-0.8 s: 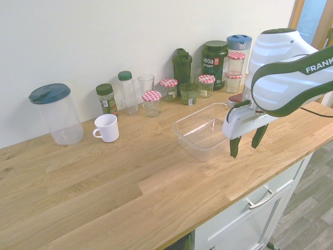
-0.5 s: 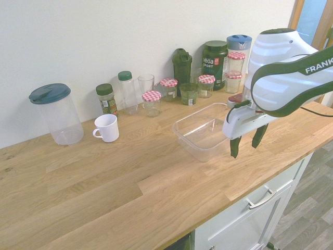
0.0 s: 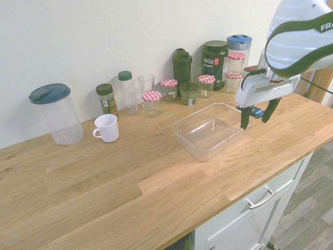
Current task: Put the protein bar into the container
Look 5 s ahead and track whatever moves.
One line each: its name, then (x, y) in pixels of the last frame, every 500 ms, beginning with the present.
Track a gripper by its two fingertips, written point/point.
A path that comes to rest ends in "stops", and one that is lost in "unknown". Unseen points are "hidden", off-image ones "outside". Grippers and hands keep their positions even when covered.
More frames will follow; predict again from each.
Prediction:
blue protein bar: (252, 110) (252, 110) (252, 110) (252, 110) (252, 110) (252, 110) (252, 110) (252, 106) (244, 106) (235, 110) (229, 115)
robot gripper: (244, 129)/(264, 122) (265, 99)/(283, 96) (261, 104)/(276, 99) (257, 109)/(269, 103) (254, 112)/(266, 105) (252, 114)/(263, 108) (252, 115)/(260, 109) (251, 110)/(259, 105) (244, 111)/(251, 105) (236, 116)/(242, 109) (229, 119)/(236, 112)

